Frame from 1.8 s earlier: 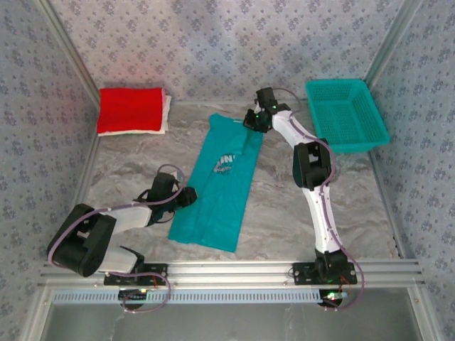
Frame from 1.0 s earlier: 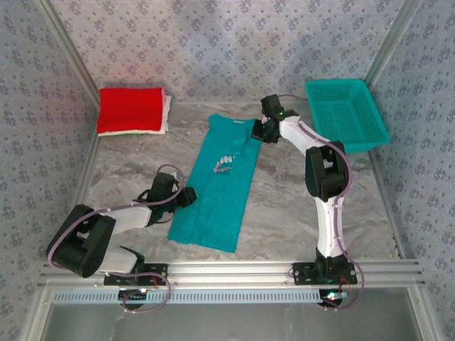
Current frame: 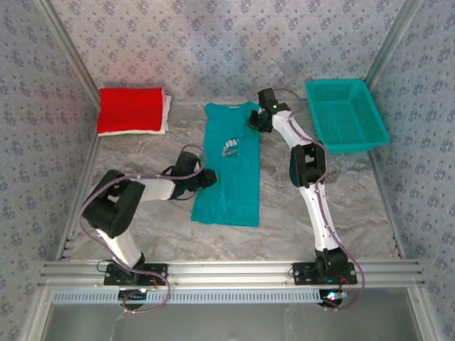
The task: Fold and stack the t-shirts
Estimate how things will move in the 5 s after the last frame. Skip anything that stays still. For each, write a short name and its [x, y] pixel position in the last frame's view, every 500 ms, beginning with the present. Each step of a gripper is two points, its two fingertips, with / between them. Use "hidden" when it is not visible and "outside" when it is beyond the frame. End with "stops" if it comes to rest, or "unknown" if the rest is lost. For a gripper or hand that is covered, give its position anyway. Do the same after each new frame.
teal t-shirt: [229, 166] [231, 164] [232, 163] [232, 163] [232, 163] [232, 163] [232, 164] [232, 168] [232, 174] [232, 160] [232, 154]
robot's left gripper: [208, 180]/[214, 178] [207, 179]/[214, 176] [172, 197]/[185, 192] [182, 212]/[192, 207] [192, 209]/[201, 207] [200, 211]/[201, 210] [198, 211]/[198, 211] [197, 217]/[197, 217] [200, 228]/[200, 228] [201, 185]/[201, 185] [204, 166]/[204, 166]
robot's right gripper: [252, 126]/[254, 127] [254, 116]/[263, 120] [256, 170]/[269, 172] [259, 199]/[272, 202] [258, 204]/[270, 206] [252, 210]/[264, 213] [251, 216]/[258, 218] [255, 218]/[256, 219] [263, 229]/[263, 229] [262, 192]/[263, 192] [262, 169]/[263, 169]

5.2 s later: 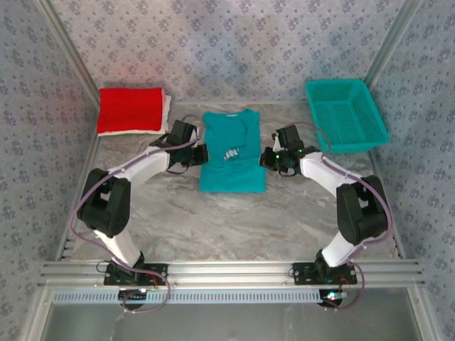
teal t-shirt: [232, 152] [232, 149] [232, 149] [231, 151] [226, 156] [226, 157] [226, 157] [226, 157] [224, 160] [226, 180] [226, 180]
robot's left gripper: [206, 158]/[206, 158] [192, 138]/[201, 135] [210, 172]/[215, 172] [210, 177]/[215, 177] [203, 187]/[209, 186] [190, 184]/[198, 180] [195, 192]/[201, 189] [197, 192]/[200, 190] [196, 193]/[196, 193] [191, 211]/[191, 211] [187, 185]/[187, 185]
robot's right gripper: [262, 162]/[262, 162] [262, 132]/[269, 136] [249, 176]/[251, 176] [249, 179]/[250, 179] [249, 187]/[251, 188] [252, 175]/[262, 178] [252, 183]/[262, 186] [252, 185]/[257, 186] [252, 185]/[253, 185] [256, 210]/[257, 210] [254, 183]/[254, 183]

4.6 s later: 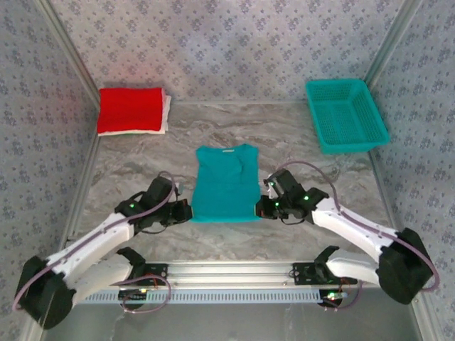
teal t-shirt: [227, 185] [225, 179] [224, 173] [223, 168] [223, 168] [223, 168] [223, 168] [226, 169] [225, 171] [206, 146] [182, 120]
robot's left gripper: [191, 214]/[191, 214] [187, 175]/[187, 175] [183, 153]/[188, 152] [187, 152]/[196, 150] [192, 168]/[202, 166] [182, 166]/[198, 161] [189, 169]/[202, 165] [198, 168]/[203, 167] [205, 170]/[205, 170] [189, 131]/[190, 131] [170, 105]/[171, 105]
robot's right gripper: [257, 211]/[257, 212] [253, 172]/[254, 173] [249, 153]/[252, 154] [247, 147]/[255, 150] [244, 154]/[249, 156] [239, 148]/[246, 150] [241, 143]/[250, 145] [249, 150]/[258, 154] [257, 155]/[265, 159] [244, 164]/[257, 167] [239, 164]/[253, 165]

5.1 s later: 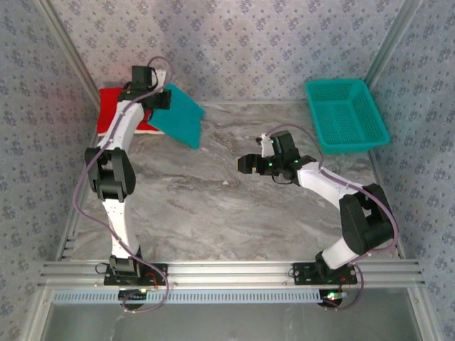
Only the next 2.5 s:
teal t-shirt: [177, 116] [158, 106] [142, 101] [136, 109] stops
robot's left gripper: [167, 99]/[167, 99] [151, 79]/[151, 79] [122, 83]/[122, 83] [91, 104]/[106, 100] [104, 112]/[127, 105] [122, 182]/[147, 175]
robot's right gripper: [238, 165]/[253, 166] [239, 167]/[254, 169] [240, 171]/[255, 173] [243, 167]/[258, 170] [259, 154]/[280, 152] [300, 171]/[326, 172]

